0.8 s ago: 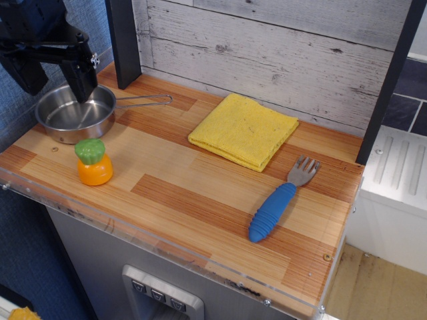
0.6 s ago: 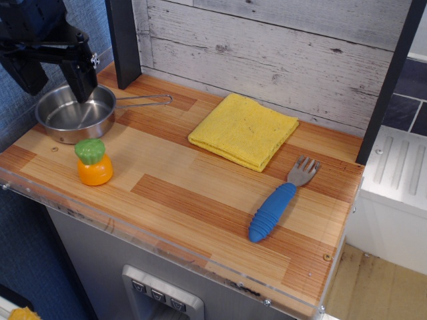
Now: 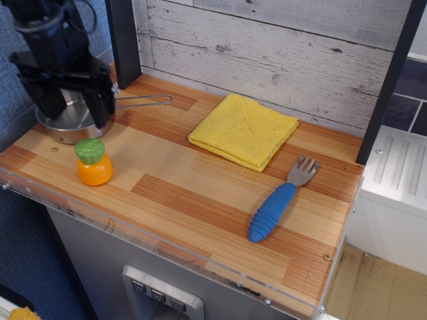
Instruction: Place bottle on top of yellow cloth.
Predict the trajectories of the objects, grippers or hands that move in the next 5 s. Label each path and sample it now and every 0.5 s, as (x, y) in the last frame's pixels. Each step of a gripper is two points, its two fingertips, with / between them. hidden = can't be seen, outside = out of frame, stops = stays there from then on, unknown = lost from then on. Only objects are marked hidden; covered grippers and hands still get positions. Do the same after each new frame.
orange bottle with green top: (93, 163) (93, 163) (92, 162) (96, 162) (120, 153) (170, 126) (220, 99) (243, 105) (244, 122) stops
black robot gripper: (55, 118)/(101, 127) (68, 139)/(113, 149) (68, 153)/(105, 163) (72, 160)/(105, 168) (96, 150)/(128, 159) (147, 123)/(178, 132) (198, 95)/(229, 104) (223, 100)/(253, 110) (223, 120)/(257, 134) (218, 120)/(259, 135) (220, 98)/(264, 110)

